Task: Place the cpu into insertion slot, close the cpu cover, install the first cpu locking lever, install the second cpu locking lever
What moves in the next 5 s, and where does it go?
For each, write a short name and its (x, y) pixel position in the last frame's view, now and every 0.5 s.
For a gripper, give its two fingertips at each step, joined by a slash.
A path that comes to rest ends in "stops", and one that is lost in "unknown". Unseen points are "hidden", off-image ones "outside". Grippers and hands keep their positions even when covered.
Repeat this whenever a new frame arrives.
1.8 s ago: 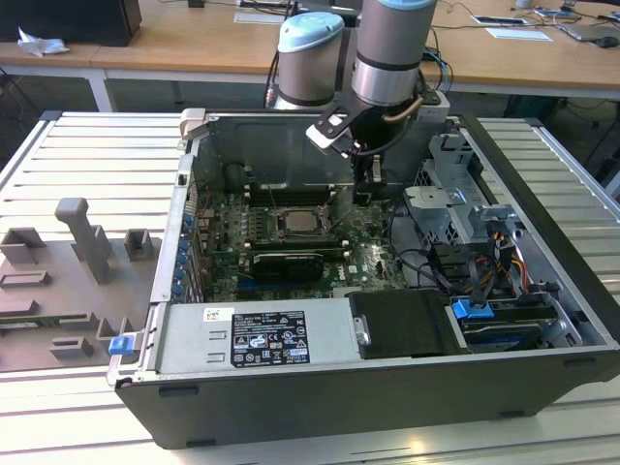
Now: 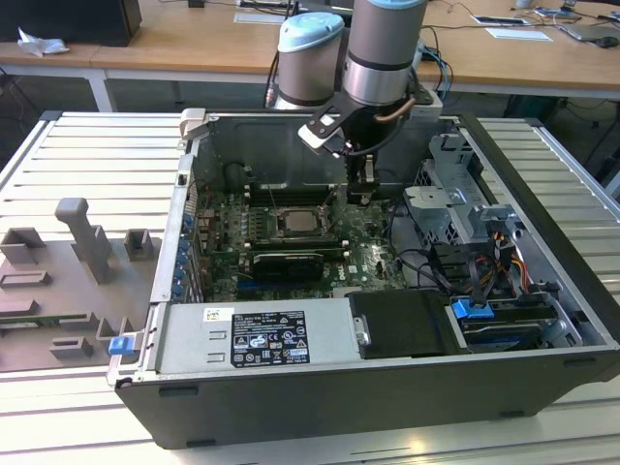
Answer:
metal CPU cover: (337, 207) (336, 207) (336, 207) (335, 206) (334, 206) (333, 206) (332, 206) (330, 205) (328, 205) stops
gripper: (353, 203)/(353, 203) (352, 203)/(352, 203) (352, 203)/(352, 203) (351, 203)/(351, 203) (349, 203)/(349, 203) (347, 204)/(347, 203) (345, 204)/(345, 203) (344, 204)/(344, 203) (342, 204)/(342, 203) stops

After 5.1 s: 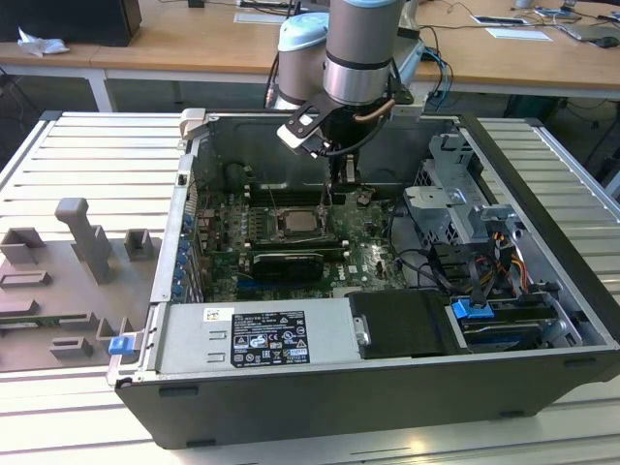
metal CPU cover: (325, 204) (311, 213) (304, 218) stops
gripper: (337, 204)/(337, 204) (333, 204)/(333, 204) (328, 204)/(328, 204) (315, 208)/(315, 208) (309, 211)/(309, 210) (305, 212)/(305, 211) (304, 212)/(304, 212) (304, 212)/(304, 211) (305, 203)/(305, 202) (306, 193)/(306, 192) (306, 192)/(306, 192)

